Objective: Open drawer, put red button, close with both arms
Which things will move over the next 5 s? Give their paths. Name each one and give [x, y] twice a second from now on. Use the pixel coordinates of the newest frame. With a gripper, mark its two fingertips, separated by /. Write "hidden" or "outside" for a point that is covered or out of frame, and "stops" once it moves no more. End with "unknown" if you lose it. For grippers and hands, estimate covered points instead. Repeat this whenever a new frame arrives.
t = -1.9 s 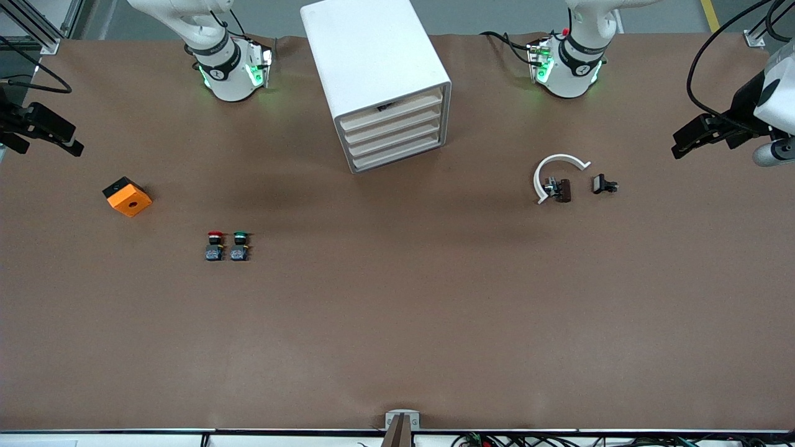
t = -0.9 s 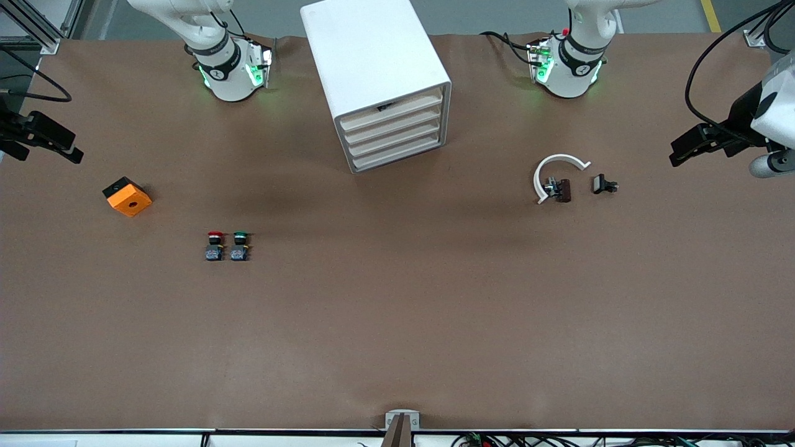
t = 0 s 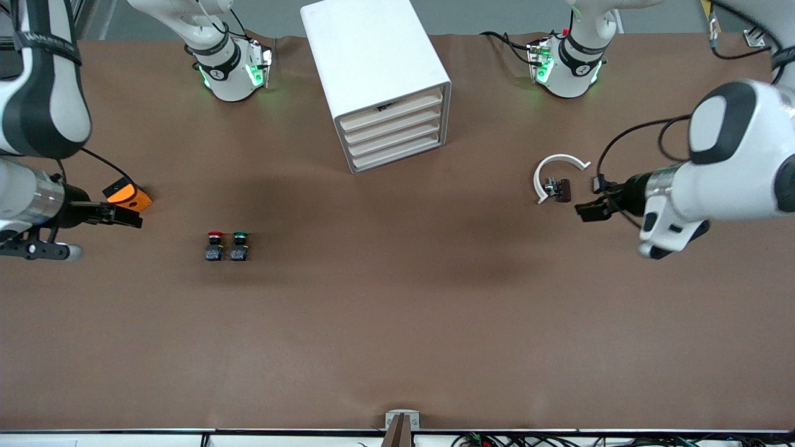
red push button: [214, 246] [214, 246] [214, 246] [214, 246] [214, 246] [214, 246] [214, 246] [211, 247] [209, 248] [199, 243] [195, 233]
robot's left gripper: [580, 208]/[614, 190] [519, 243]/[546, 216] [479, 244]/[496, 213] [457, 231]/[459, 197] [427, 202]/[423, 173] [418, 178]/[414, 152] [404, 159]/[401, 142] [395, 147]/[393, 131] [390, 139]/[388, 123] [389, 135]/[388, 126] [390, 135]/[390, 131]
robot's right gripper: [97, 219]/[138, 222] [134, 242]/[170, 244] [163, 258]/[196, 258] [176, 258]/[209, 258] [184, 253]/[216, 253] [192, 249]/[223, 249] [197, 249]/[226, 248] [205, 250]/[219, 249] [204, 253]/[218, 251] [192, 248]/[207, 245] [189, 237]/[204, 237]

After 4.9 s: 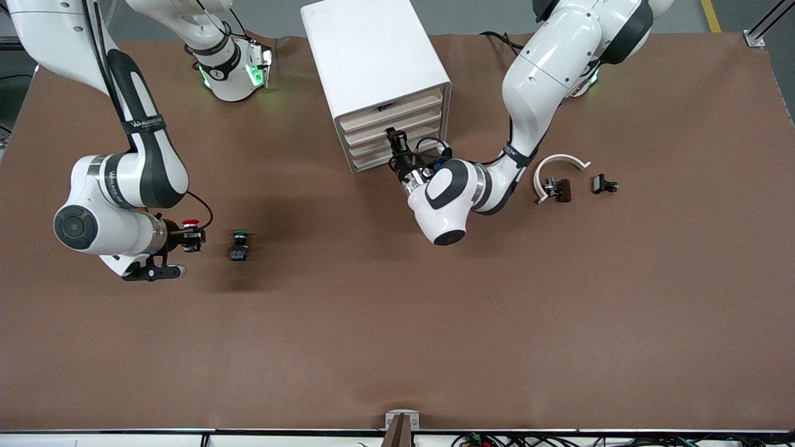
red push button: [191, 236] [218, 217] [271, 193] [331, 170] [368, 163] [392, 158] [404, 154] stops
white cabinet drawer: [384, 99] [393, 119] [403, 143] [406, 151] stops
robot's left gripper: [389, 133]/[389, 129] [400, 151]/[399, 147] [412, 179]/[412, 175] [415, 195]/[413, 183] [433, 224]/[430, 194] [458, 237]/[465, 203] [482, 250]/[495, 215] [496, 256]/[514, 222] [500, 259]/[526, 230] [482, 258]/[513, 235] [444, 237]/[477, 223]
robot's right gripper: [187, 239]/[202, 238] [210, 221]/[226, 224] [266, 193]/[280, 201] [325, 168]/[337, 180] [358, 165]/[367, 179] [383, 154]/[390, 168] [394, 146]/[400, 160] [401, 146]/[408, 159] [401, 141]/[411, 163] [395, 128]/[410, 160] [367, 114]/[385, 149]

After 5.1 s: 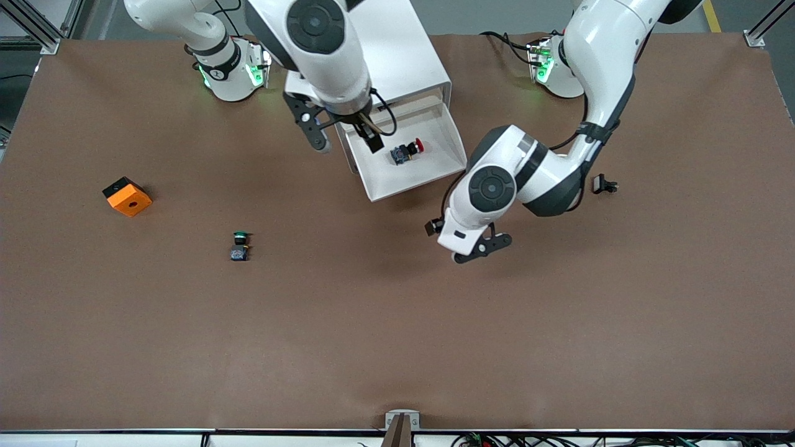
white cabinet drawer: [406, 151] [406, 151] [399, 138] [390, 115] [385, 101] stops
robot's left gripper: [436, 228]/[469, 215] [419, 197]/[453, 188] [407, 179]/[441, 173] [395, 154]/[428, 151] [393, 144]/[426, 140] [390, 138]/[422, 134] [418, 193]/[452, 182] [492, 250]/[524, 231] [570, 260]/[602, 235] [651, 229]/[695, 212] [683, 170]/[733, 159]
robot's right gripper: [350, 108]/[372, 142] [256, 118]/[291, 145] [147, 155]/[189, 168] [92, 177]/[136, 182] [57, 166]/[104, 169] [42, 160]/[91, 163] [37, 158]/[86, 162] stops

